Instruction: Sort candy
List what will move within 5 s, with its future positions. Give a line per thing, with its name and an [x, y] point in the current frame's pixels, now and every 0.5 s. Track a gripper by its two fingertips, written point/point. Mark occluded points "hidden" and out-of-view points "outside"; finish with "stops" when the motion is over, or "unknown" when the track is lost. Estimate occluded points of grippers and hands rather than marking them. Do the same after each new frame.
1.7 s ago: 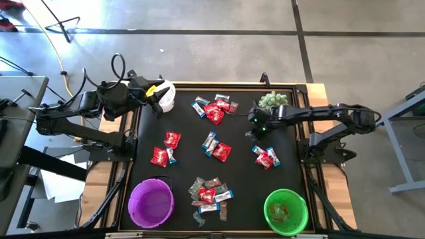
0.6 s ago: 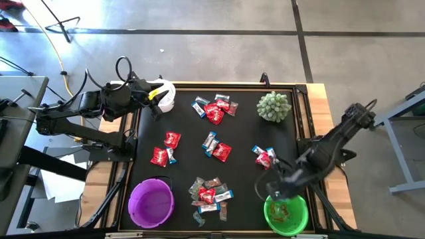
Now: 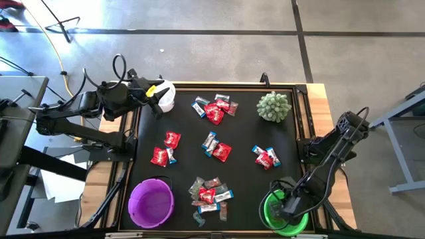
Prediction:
blue and white candy bar: [273, 157] [273, 157] hidden hidden hidden hidden [272, 154] [272, 154] [266, 146] [248, 123] [230, 76]
left gripper: [165, 80]/[170, 87] [165, 79]/[170, 85] [165, 78]/[171, 84] [165, 75]/[170, 82] [165, 73]/[170, 79] [164, 71]/[170, 79] [164, 71]/[170, 78] [164, 70]/[170, 78] [164, 70]/[170, 78] [174, 77]/[177, 86] [181, 66]/[187, 73]
right gripper: [279, 214]/[282, 208] [274, 192]/[277, 185] [269, 172]/[271, 164] [267, 162]/[272, 156] [267, 159]/[274, 154] [268, 157]/[275, 153] [269, 155]/[275, 152] [269, 154]/[273, 152] [264, 147]/[268, 145] [248, 124]/[250, 122] [230, 82]/[232, 80]

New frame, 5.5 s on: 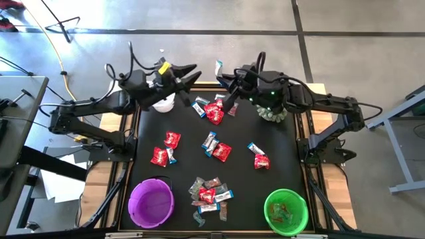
blue and white candy bar: [219, 69] [214, 68] [210, 67] [207, 70] [206, 71] [205, 72] [189, 66] [162, 73] [158, 82] [159, 90] [160, 99]
left gripper: [197, 65]/[201, 72] [203, 67]/[207, 73] [205, 68]/[209, 75] [205, 69]/[208, 75] [205, 71]/[207, 73] [205, 70]/[206, 73] [188, 64]/[189, 66] [162, 72]/[163, 74] [157, 79]/[161, 82] [158, 85]/[164, 87] [159, 91]/[167, 93]
right gripper: [216, 77]/[218, 74] [213, 77]/[215, 74] [208, 75]/[210, 72] [204, 78]/[206, 76] [204, 79]/[206, 76] [203, 82]/[208, 75] [208, 89]/[212, 80] [213, 95]/[216, 86] [220, 96]/[222, 88] [227, 97]/[228, 89] [234, 98]/[234, 90]

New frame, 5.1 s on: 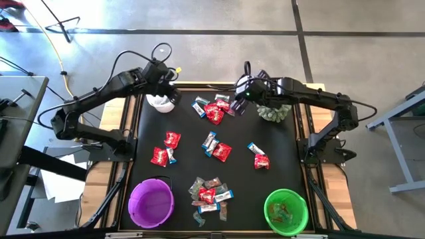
left gripper: [159, 92]/[167, 94] [180, 90]/[187, 95] [196, 97]/[203, 102] [198, 103]/[205, 106] [198, 100]/[203, 105] [198, 101]/[200, 108] [197, 103]/[200, 110] [196, 106]/[201, 109] [196, 106]/[200, 107] [195, 103]/[199, 104] [195, 100]/[198, 101]
right gripper: [236, 98]/[236, 90] [248, 101]/[247, 93] [251, 108]/[251, 100] stops

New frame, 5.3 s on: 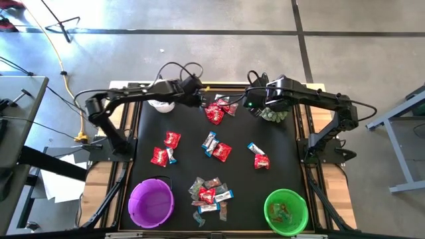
blue and white candy bar: [256, 149] [256, 149] [256, 149] [256, 149] [256, 149] [256, 149] [256, 149] [255, 149] [254, 149] [248, 148] [235, 130]
left gripper: [195, 98]/[197, 100] [174, 94]/[176, 95] [160, 91]/[163, 92] [159, 91]/[165, 93] [160, 91]/[168, 94] [163, 90]/[171, 94] [163, 90]/[171, 94] [163, 90]/[171, 94] [163, 90]/[171, 94] [164, 90]/[171, 94] [172, 87]/[178, 91]
right gripper: [252, 106]/[252, 98] [252, 106]/[252, 98] [252, 106]/[252, 98] [252, 107]/[252, 99] [252, 110]/[253, 102] [252, 131]/[256, 125] [252, 147]/[258, 142] [252, 150]/[257, 145] [252, 152]/[256, 148] [247, 149]/[250, 146] [234, 132]/[237, 129]

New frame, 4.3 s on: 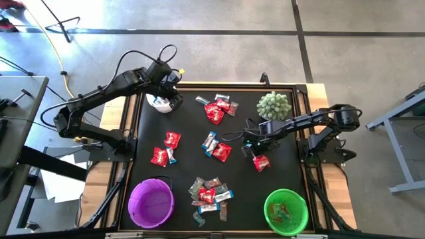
blue and white candy bar: [253, 149] [242, 145] [229, 100] [222, 84] [216, 76] [213, 72] [213, 74] [212, 74] [213, 71] stops
left gripper: [163, 90]/[171, 94] [164, 90]/[171, 94] [191, 81]/[194, 85] [201, 75]/[203, 80] [207, 72]/[207, 77] [210, 71]/[210, 76] [210, 72]/[210, 78] [211, 73]/[210, 79] [209, 69]/[210, 74] stops
right gripper: [252, 151]/[255, 148] [240, 147]/[244, 144] [228, 105]/[230, 102] [220, 90]/[222, 87] [214, 82]/[216, 80] [210, 78]/[212, 76] [209, 80]/[211, 77] [209, 80]/[211, 77] [210, 77]/[212, 74] stops

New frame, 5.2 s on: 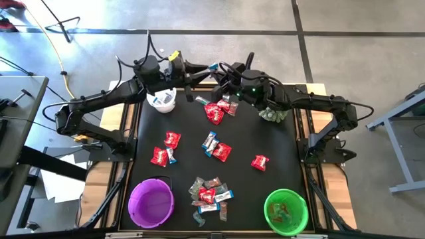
blue and white candy bar: [213, 68] [213, 68] [214, 68] [215, 67] [215, 69] [185, 73] [165, 79] [162, 82] hidden hidden hidden
left gripper: [209, 66]/[211, 73] [211, 65]/[212, 74] [213, 66]/[215, 72] [215, 67]/[217, 71] [215, 69]/[217, 72] [185, 73]/[186, 75] [163, 79]/[166, 81] [159, 85]/[164, 87] [162, 89]/[170, 91] [169, 92]/[177, 94] [172, 94]/[181, 97]
right gripper: [211, 74]/[212, 72] [211, 74]/[212, 72] [211, 75]/[213, 72] [211, 76]/[213, 72] [208, 81]/[215, 73] [226, 92]/[231, 84] [244, 102]/[246, 94] [251, 108]/[253, 100] [253, 120]/[255, 112] [256, 144]/[259, 137] [256, 154]/[261, 147]

